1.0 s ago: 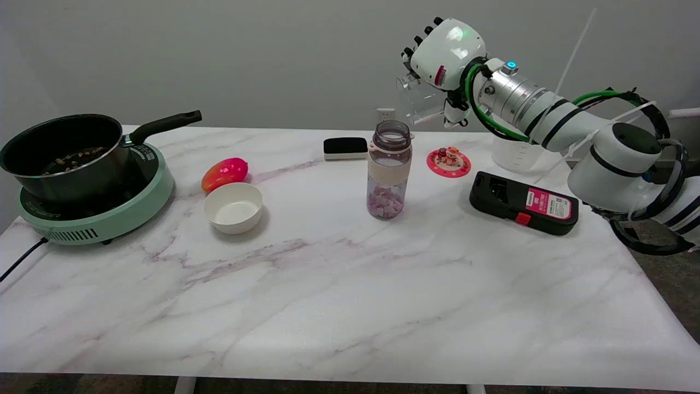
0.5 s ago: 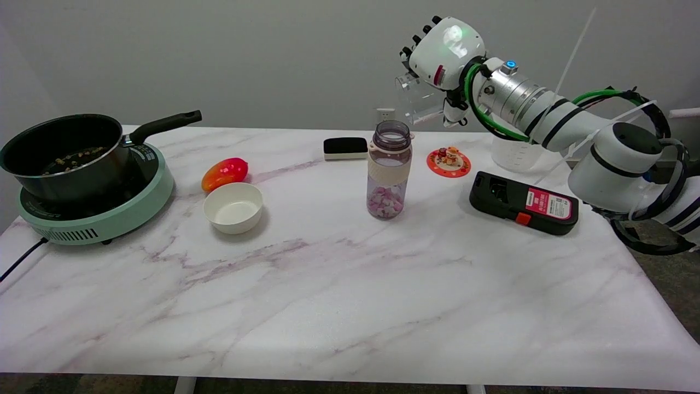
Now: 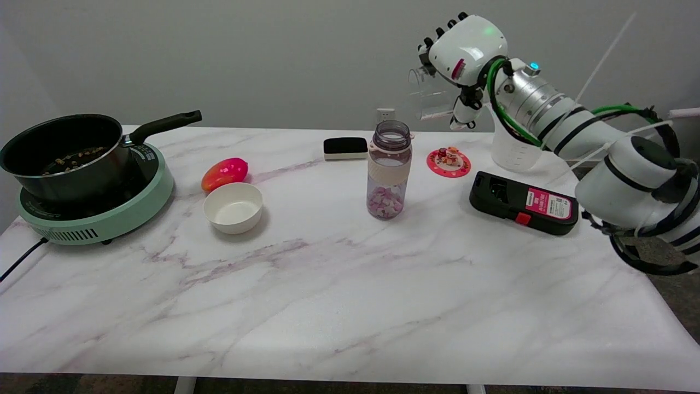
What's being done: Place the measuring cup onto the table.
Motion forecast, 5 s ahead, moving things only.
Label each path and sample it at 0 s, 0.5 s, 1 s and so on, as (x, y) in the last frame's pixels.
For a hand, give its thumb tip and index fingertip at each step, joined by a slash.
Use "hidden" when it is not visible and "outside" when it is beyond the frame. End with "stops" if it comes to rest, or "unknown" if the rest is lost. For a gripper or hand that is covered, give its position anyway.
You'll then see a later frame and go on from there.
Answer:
clear plastic measuring cup: (439, 92) (447, 118) (455, 143) (457, 156) (461, 164) (468, 164) (465, 175) (455, 178) (444, 187) (432, 196) (420, 213)
five-fingered robot hand: (444, 118)/(422, 69) (442, 150)/(434, 96) (441, 182)/(446, 123) (433, 184)/(445, 129) (430, 184)/(448, 132) (435, 180)/(459, 132) (432, 188)/(462, 144) (420, 196)/(452, 150) (405, 206)/(440, 158) (391, 216)/(429, 165) (377, 233)/(418, 183)

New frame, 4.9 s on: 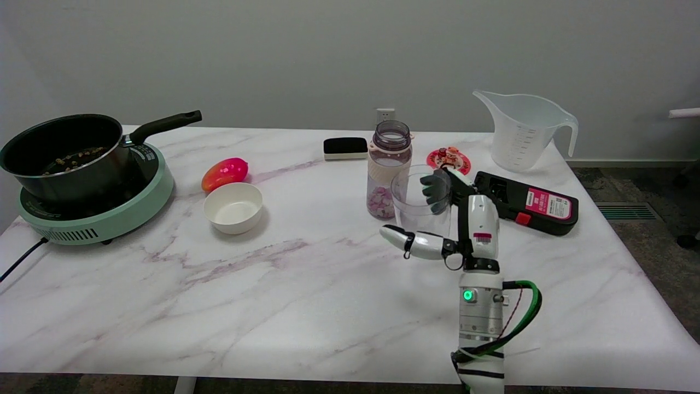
clear plastic measuring cup: (422, 209) (409, 227) (399, 241) (394, 245) (390, 244) (389, 243) (389, 243) (389, 247) stops
five-fingered robot hand: (380, 230)/(420, 180) (368, 248)/(409, 197) (357, 260)/(399, 210) (351, 263)/(392, 212) (350, 261)/(389, 212) (350, 260)/(387, 211) (352, 259)/(388, 211) (351, 262)/(388, 215) (358, 265)/(390, 215) (368, 275)/(404, 208) (375, 290)/(428, 198)

